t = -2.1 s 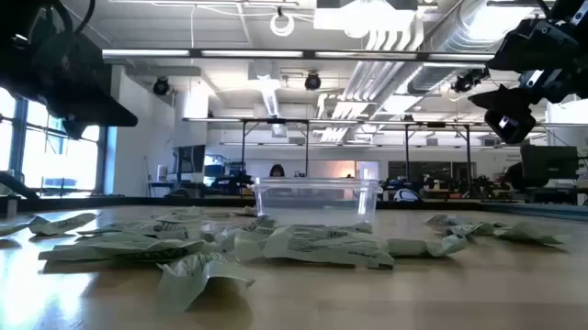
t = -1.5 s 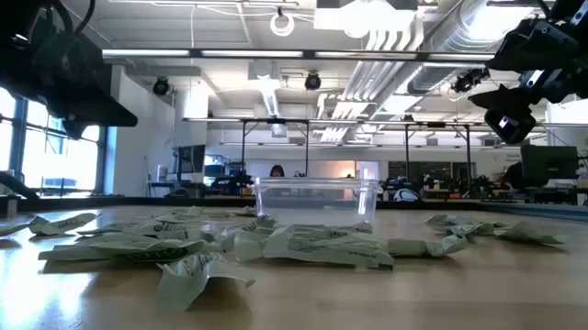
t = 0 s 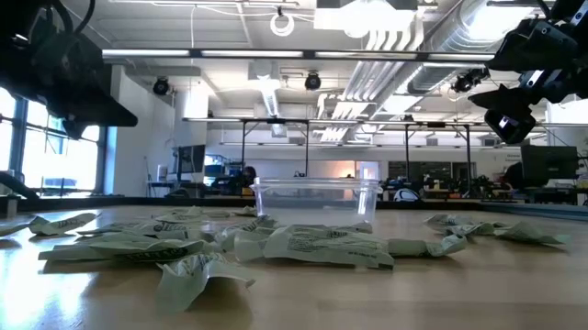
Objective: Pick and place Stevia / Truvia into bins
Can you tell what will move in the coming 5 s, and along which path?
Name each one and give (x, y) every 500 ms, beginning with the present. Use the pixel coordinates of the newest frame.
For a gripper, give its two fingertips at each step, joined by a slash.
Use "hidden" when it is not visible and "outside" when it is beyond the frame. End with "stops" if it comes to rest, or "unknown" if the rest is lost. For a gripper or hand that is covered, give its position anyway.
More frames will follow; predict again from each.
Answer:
robot's left gripper: (137, 123)/(137, 121) (137, 123)/(137, 121) (142, 113)/(142, 110) (156, 57)/(156, 51) (156, 29)/(155, 23) (163, 38)/(162, 32) (166, 38)/(165, 32) (172, 76)/(173, 71) (172, 112)/(174, 108) (174, 130)/(176, 126) (174, 147)/(176, 143)
robot's right gripper: (485, 70)/(469, 101) (485, 70)/(469, 101) (485, 70)/(469, 101) (463, 93)/(451, 104) (445, 65)/(443, 90) (453, 20)/(449, 46) (400, 73)/(406, 93) (367, 145)/(370, 148) (331, 171)/(335, 171) (339, 200)/(338, 198) (343, 214)/(343, 213)

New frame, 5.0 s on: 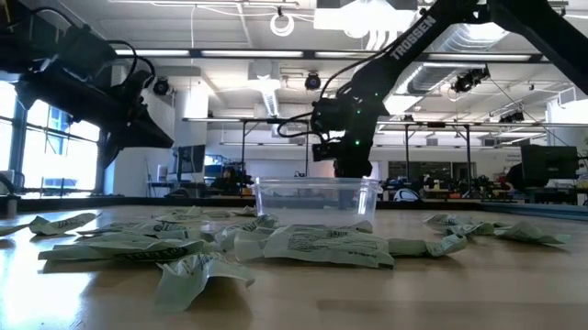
green sweetener packet: hidden hidden hidden (321, 153) (311, 174) (302, 195) (295, 212) stops
green sweetener packet: (186, 212) (186, 212) (186, 212) (186, 212) (186, 212) (186, 212) (186, 212) (186, 212) (192, 205) (225, 171) (258, 137)
robot's left gripper: (174, 147)/(176, 143) (174, 151)/(176, 147) (175, 149)/(177, 144) (195, 116)/(197, 113) (171, 130)/(180, 117) (164, 151)/(181, 132) (171, 176)/(181, 169) (177, 200)/(181, 198) (178, 214)/(182, 212) (191, 213)/(191, 213) (258, 142)/(258, 142)
robot's right gripper: (343, 214)/(343, 213) (348, 215)/(348, 215) (339, 206)/(339, 206) (313, 151)/(313, 151) (326, 176)/(324, 176) (300, 133)/(296, 134) (311, 129)/(310, 128) (317, 135)/(320, 133) (322, 139)/(326, 137) (338, 147)/(342, 146) (357, 144)/(353, 143)

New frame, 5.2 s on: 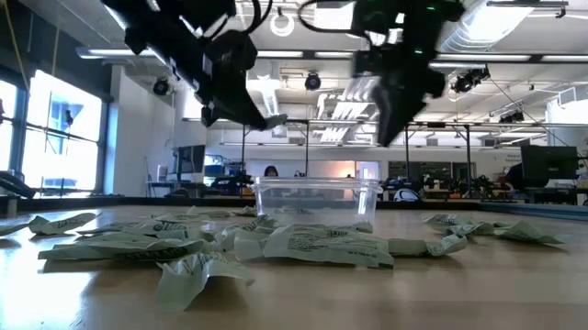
green sweetener packet: (271, 123) (297, 155) (315, 192) (317, 218) stops
robot's left gripper: (268, 124)/(268, 124) (298, 160)/(298, 159) (296, 186)/(298, 185) (263, 174)/(274, 166) (218, 134)/(224, 131) (214, 136)/(219, 133) (213, 136)/(219, 133) (192, 168)/(198, 166) (196, 185)/(202, 183) stops
robot's right gripper: (390, 147)/(384, 146) (422, 144)/(418, 143) (424, 145)/(419, 144) (421, 145)/(415, 143) (400, 151)/(395, 147) (396, 151)/(391, 148) (385, 145)/(382, 144) (351, 175)/(348, 174) (323, 205)/(322, 204) (327, 212)/(325, 211) (322, 213)/(320, 210)

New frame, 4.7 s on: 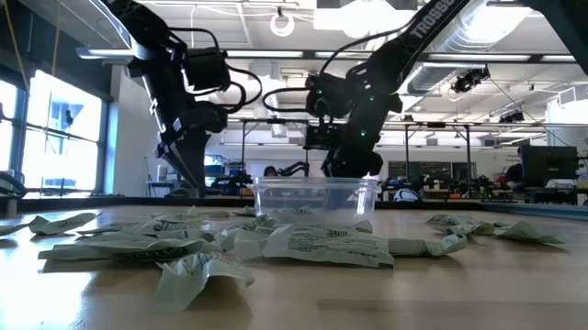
green sweetener packet: hidden hidden hidden hidden hidden (323, 173) (325, 210) (340, 213) stops
green sweetener packet: (210, 214) (210, 214) (210, 214) (210, 214) (210, 214) (210, 214) (210, 214) (210, 213) (210, 213) (213, 212) (231, 187)
robot's left gripper: (199, 187)/(205, 184) (198, 187)/(204, 184) (199, 187)/(205, 184) (199, 187)/(205, 184) (199, 187)/(205, 184) (200, 186)/(204, 183) (204, 184)/(209, 182) (202, 208)/(203, 209) (209, 217)/(211, 216) (213, 219)/(214, 219) (228, 201)/(228, 201)
robot's right gripper: (326, 215)/(324, 215) (319, 207)/(313, 203) (314, 213)/(301, 206) (328, 219)/(323, 217) (334, 208)/(334, 207) (322, 155)/(322, 155) (328, 149)/(323, 154) (351, 142)/(349, 144) (350, 144)/(350, 146) (352, 146)/(352, 146) (381, 112)/(381, 112)

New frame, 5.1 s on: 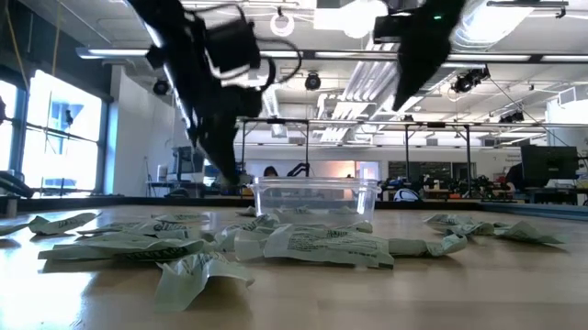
green sweetener packet: (235, 181) (289, 190) (333, 198) stops
green sweetener packet: (249, 212) (249, 212) (249, 212) (249, 212) (249, 212) (248, 212) (251, 209) (258, 191) (281, 158) (307, 150) (306, 173)
robot's left gripper: (239, 181)/(239, 181) (306, 147)/(307, 147) (289, 156)/(304, 144) (256, 157)/(264, 152) (251, 196)/(268, 193) (256, 211)/(268, 210) (262, 213)/(264, 213) (262, 203)/(262, 203) (296, 159)/(296, 159) (319, 147)/(319, 147) (309, 188)/(324, 181)
robot's right gripper: (398, 112)/(398, 112) (452, 129)/(453, 132) (447, 126)/(446, 128) (431, 128)/(433, 131) (413, 124)/(420, 128) (411, 136)/(419, 140) (409, 140)/(418, 144) (401, 135)/(412, 140) (401, 134)/(411, 140) (408, 123)/(413, 132) (421, 128)/(424, 136)

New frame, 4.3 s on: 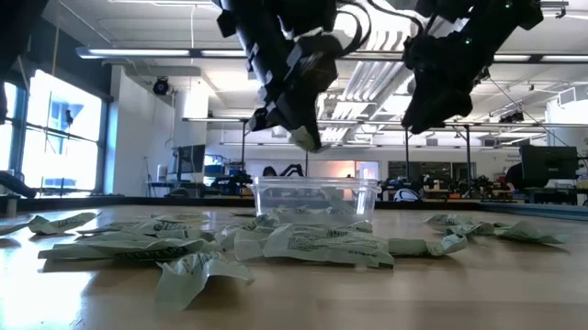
green sweetener packet: (308, 141) (306, 164) (305, 187) (304, 201) stops
green sweetener packet: (447, 221) (447, 221) (447, 221) (447, 221) (447, 221) (448, 221) (448, 221) (448, 222) (435, 212) (389, 178) (347, 175)
robot's left gripper: (318, 148)/(318, 148) (314, 182)/(319, 180) (303, 171)/(323, 159) (303, 166)/(316, 158) (300, 167)/(313, 159) (288, 171)/(300, 166) (271, 168)/(281, 165) (261, 168)/(269, 166) (243, 171)/(251, 169) (224, 166)/(232, 165) (213, 165)/(224, 162)
robot's right gripper: (404, 128)/(411, 135) (414, 123)/(418, 132) (423, 129)/(424, 136) (425, 131)/(425, 137) (426, 131)/(426, 137) (466, 158)/(464, 166) (453, 206)/(451, 205) (446, 234)/(446, 232) (438, 232)/(438, 232) (372, 162)/(372, 162) (333, 151)/(333, 151)

